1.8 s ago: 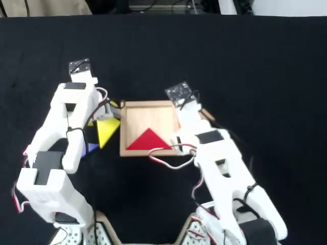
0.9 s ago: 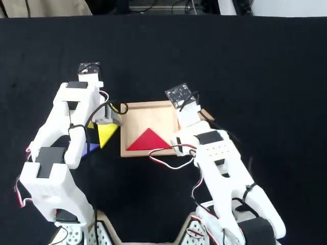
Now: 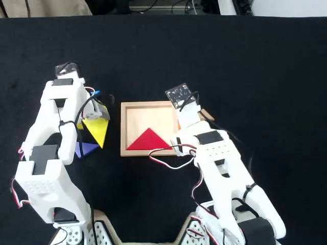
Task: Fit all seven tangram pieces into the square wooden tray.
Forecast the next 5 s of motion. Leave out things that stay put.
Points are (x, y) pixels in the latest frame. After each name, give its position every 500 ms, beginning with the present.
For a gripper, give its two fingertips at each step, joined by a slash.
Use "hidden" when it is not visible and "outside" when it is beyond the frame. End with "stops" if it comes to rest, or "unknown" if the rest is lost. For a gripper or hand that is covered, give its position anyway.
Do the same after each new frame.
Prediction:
large yellow triangle: (98, 127) (100, 127) (101, 128) (101, 128) (101, 128) (120, 125) (145, 122) (164, 119) stops
left gripper: (82, 128)/(109, 119) (87, 129)/(112, 117) (90, 133)/(115, 119) (91, 133)/(115, 120) (91, 131)/(115, 121) (103, 129)/(123, 121) (118, 126)/(134, 121) (130, 124)/(142, 121) (130, 124)/(145, 120) (129, 126)/(143, 122) (129, 127)/(143, 124)
right gripper: (200, 142)/(192, 146) (200, 142)/(192, 146) (200, 142)/(192, 146) (200, 142)/(192, 146) (200, 142)/(192, 146) (208, 141)/(200, 144) (218, 139)/(209, 141) (225, 138)/(216, 138) (216, 130)/(208, 132) (199, 102)/(191, 105) (191, 95)/(183, 98)

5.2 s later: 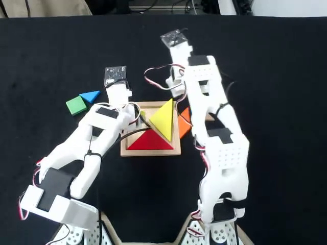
large yellow triangle: (164, 119) (166, 120) (171, 124) (171, 124) (169, 128) (167, 133) (168, 132) (165, 133) stops
left gripper: (130, 128)/(143, 125) (137, 124)/(150, 121) (145, 128)/(155, 126) (119, 127)/(131, 124) (107, 127)/(119, 124) (96, 128)/(106, 123) stops
right gripper: (189, 94)/(181, 97) (199, 95)/(191, 98) (202, 96)/(194, 99) (186, 102)/(178, 105) (188, 109)/(179, 112) (189, 115)/(179, 118) (188, 116)/(178, 119) (180, 118)/(171, 121) (189, 122)/(178, 126) (194, 123)/(180, 128) (193, 119)/(178, 125)

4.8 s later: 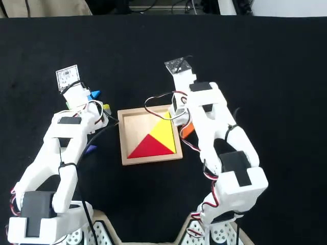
orange parallelogram: (188, 125) (187, 124) (180, 124) (151, 126) (132, 138) stops
left gripper: (96, 128)/(106, 123) (96, 128)/(106, 123) (92, 128)/(103, 123) (82, 131)/(92, 125) (80, 132)/(90, 127) stops
right gripper: (193, 120)/(178, 126) (193, 118)/(179, 124) (185, 118)/(172, 124) (157, 121)/(144, 127) (139, 133)/(126, 138) (138, 137)/(124, 141) (163, 125)/(147, 130) (207, 110)/(191, 114) (222, 113)/(208, 118) (229, 114)/(217, 121) (226, 119)/(216, 126)

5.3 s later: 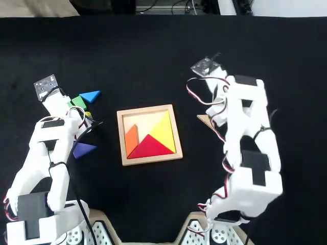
right gripper: (226, 119)/(215, 127) (221, 119)/(209, 127) (220, 122)/(210, 131) (217, 119)/(205, 129) (216, 119)/(204, 128) (216, 117)/(206, 125) (212, 113)/(200, 122) (215, 114)/(203, 123) (216, 117)/(203, 126) (216, 117)/(204, 125) (216, 117)/(206, 125)

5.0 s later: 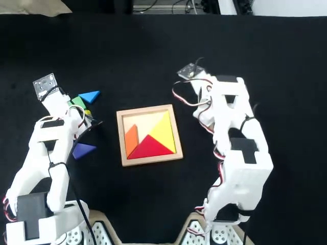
small tan triangle: (211, 122) (211, 122) (212, 117) (197, 119) (154, 126) (144, 130) (142, 133) stops
right gripper: (216, 117)/(206, 125) (216, 117)/(206, 125) (218, 113)/(207, 119) (202, 115)/(192, 121) (159, 122)/(148, 126) (148, 125)/(138, 129) (145, 127)/(135, 132) (146, 127)/(135, 132) (146, 127)/(133, 134) (149, 123)/(136, 129) (158, 117)/(146, 122)

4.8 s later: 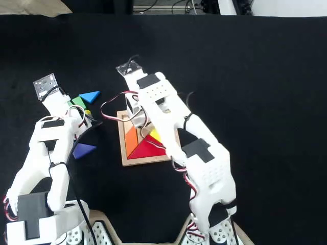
purple triangle: (82, 149) (82, 149) (85, 149) (88, 149) (91, 149) stops
left gripper: (80, 132)/(90, 126) (69, 133)/(80, 128) (71, 135)/(83, 132) (73, 137)/(86, 135) (75, 139)/(89, 139) (80, 143)/(100, 145) (82, 146)/(104, 150) (82, 149)/(104, 154) (83, 148)/(105, 153) (83, 148)/(105, 154) (83, 148)/(102, 154)
right gripper: (150, 121)/(138, 127) (171, 109)/(158, 114) (176, 110)/(163, 115) (181, 111)/(168, 115) (186, 112)/(173, 116) stops

